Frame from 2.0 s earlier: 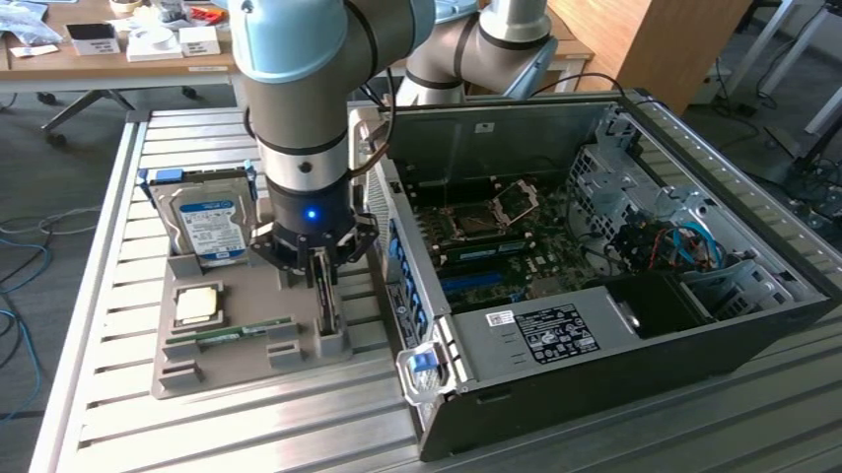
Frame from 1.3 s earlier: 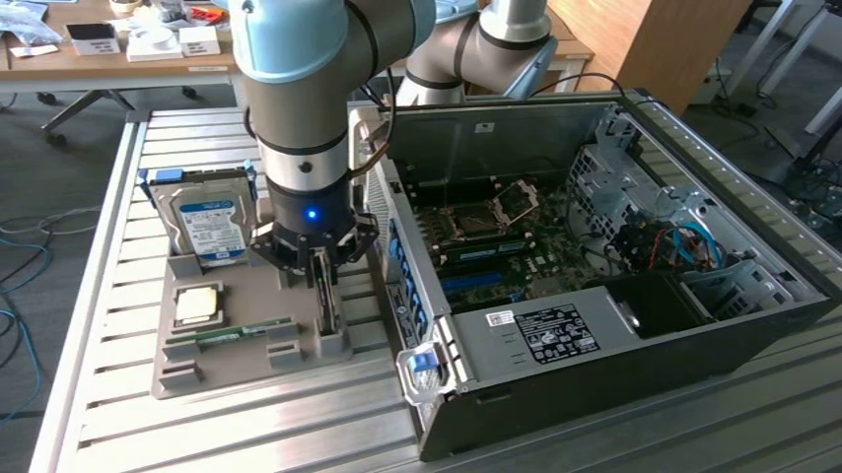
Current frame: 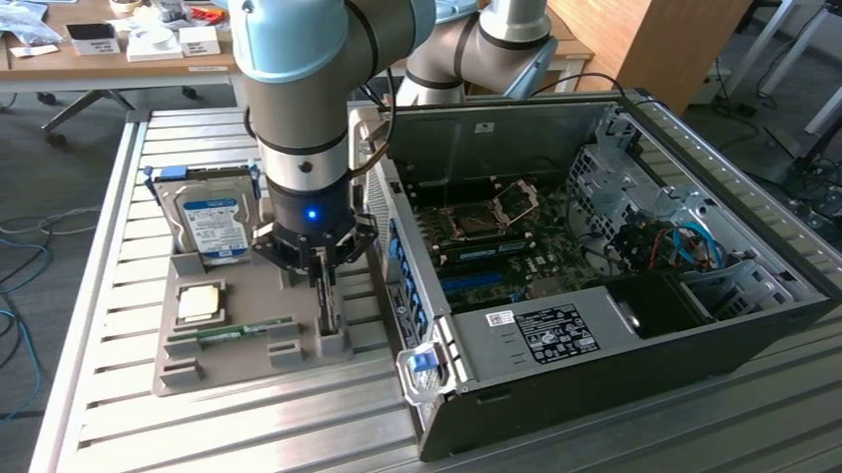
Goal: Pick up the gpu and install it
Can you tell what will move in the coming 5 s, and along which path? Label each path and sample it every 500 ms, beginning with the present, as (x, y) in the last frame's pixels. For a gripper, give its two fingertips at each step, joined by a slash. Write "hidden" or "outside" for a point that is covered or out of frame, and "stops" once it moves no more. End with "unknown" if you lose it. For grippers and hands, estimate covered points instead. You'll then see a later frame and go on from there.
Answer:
graphics card: (325, 290) (325, 290) (325, 289) (325, 288) (324, 282) (323, 275) (322, 266) (320, 259) (319, 251) (318, 244) (318, 236)
gripper: (332, 279)/(317, 280) (332, 278)/(317, 281) (332, 278)/(317, 281) (331, 276)/(317, 278) (331, 271)/(316, 273) (330, 264)/(315, 266) (330, 255)/(314, 258) (329, 247)/(313, 249) (328, 241)/(312, 243) (328, 235)/(312, 238) (327, 227)/(311, 230)

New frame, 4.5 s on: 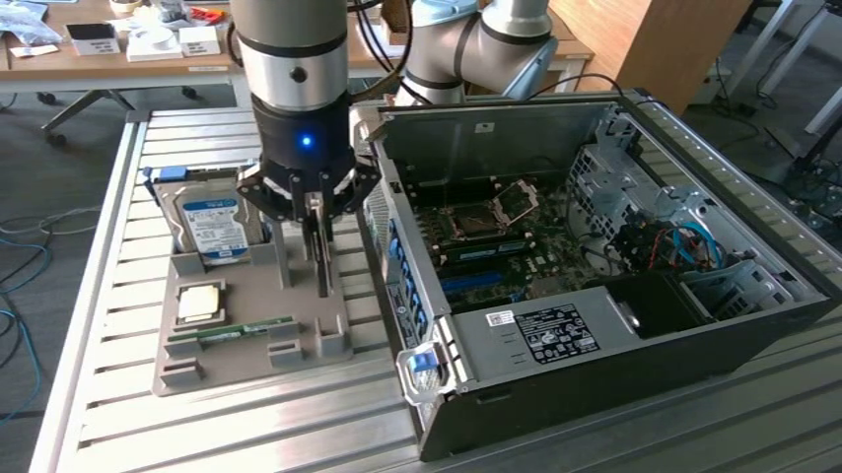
graphics card: (318, 244) (318, 236) (317, 228) (316, 221) (316, 212) (315, 202) (314, 192) (313, 182) (312, 170) (312, 160) (312, 157)
gripper: (328, 235)/(312, 238) (327, 227)/(311, 230) (327, 221)/(310, 223) (326, 215)/(309, 217) (325, 207)/(308, 209) (324, 197)/(307, 199) (324, 187)/(306, 189) (323, 179)/(304, 181) (322, 169)/(303, 171) (321, 158)/(302, 160) (321, 156)/(302, 158)

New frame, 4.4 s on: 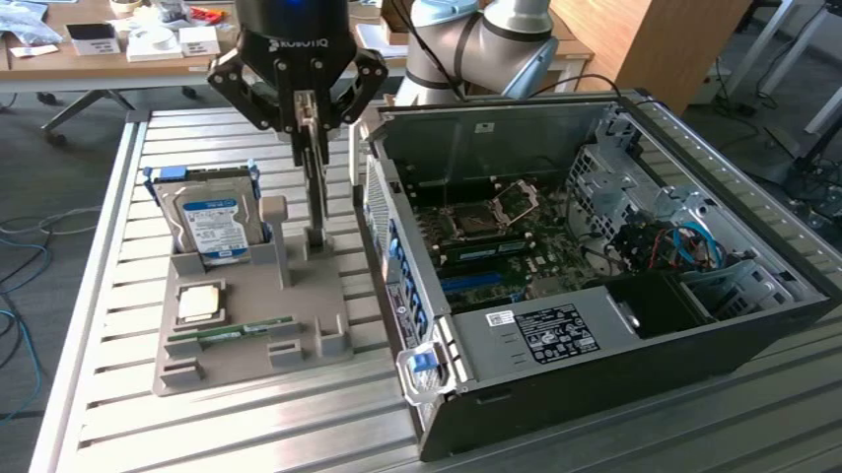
graphics card: (312, 160) (312, 157) (312, 154) (312, 151) (312, 148) (321, 148) (331, 147) (340, 146) (357, 145) (375, 143) (394, 141)
gripper: (321, 159)/(302, 161) (321, 156)/(302, 158) (321, 155)/(301, 157) (321, 150)/(301, 152) (321, 150)/(301, 152) (324, 149)/(305, 151) (333, 148)/(314, 150) (346, 147)/(327, 148) (361, 145)/(343, 147) (378, 143)/(359, 145) (396, 141)/(378, 142)

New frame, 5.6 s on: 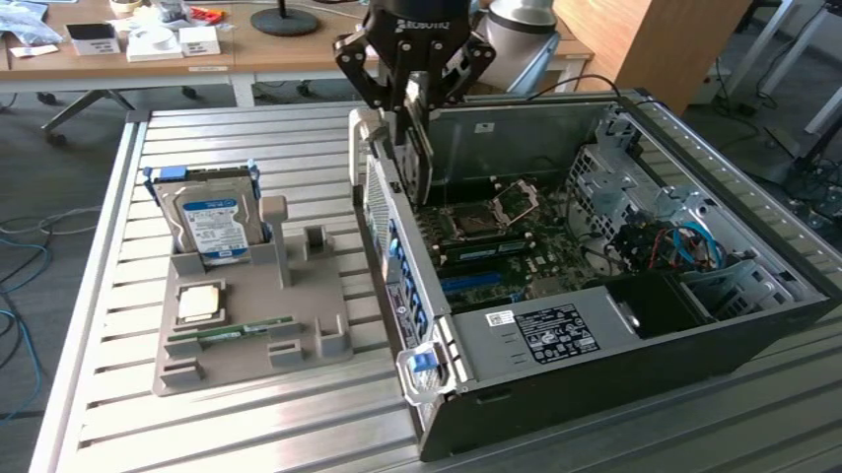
graphics card: (416, 139) (434, 138) (452, 136) (470, 135) (487, 133) (505, 131) (520, 130) (527, 129) (535, 128) (543, 127) (550, 126)
gripper: (417, 138)/(400, 139) (435, 136)/(418, 137) (454, 133)/(437, 135) (472, 131)/(456, 132) (490, 129)/(474, 130) (507, 127)/(491, 128) (523, 125)/(508, 126) (538, 124)/(523, 125) (550, 122)/(536, 123) stops

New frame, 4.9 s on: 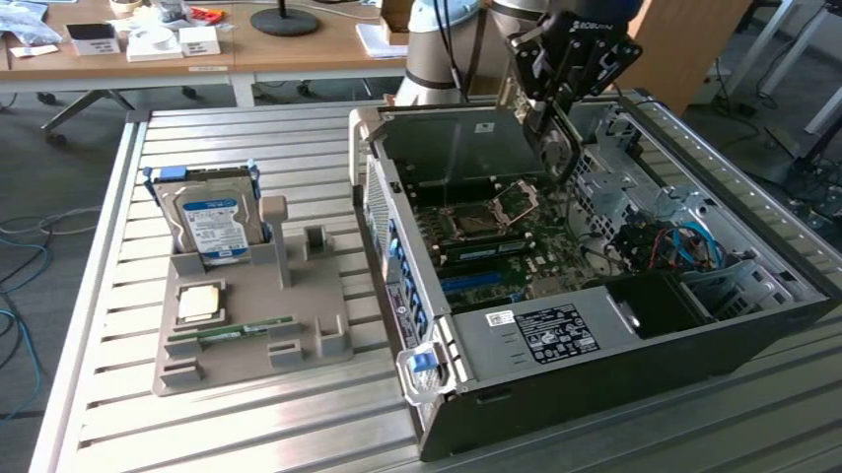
graphics card: (549, 126) (555, 125) (561, 124) (567, 123) (572, 122) (576, 121) (579, 121) (582, 120) (585, 120) stops
gripper: (552, 122)/(538, 123) (557, 122)/(542, 123) (565, 121)/(550, 122) (573, 120)/(558, 121) (578, 120)/(564, 121) (582, 119)/(568, 120) (582, 119)/(569, 120) (583, 119)/(569, 120) (587, 119)/(573, 120) (593, 118)/(579, 119) (595, 118)/(582, 119)

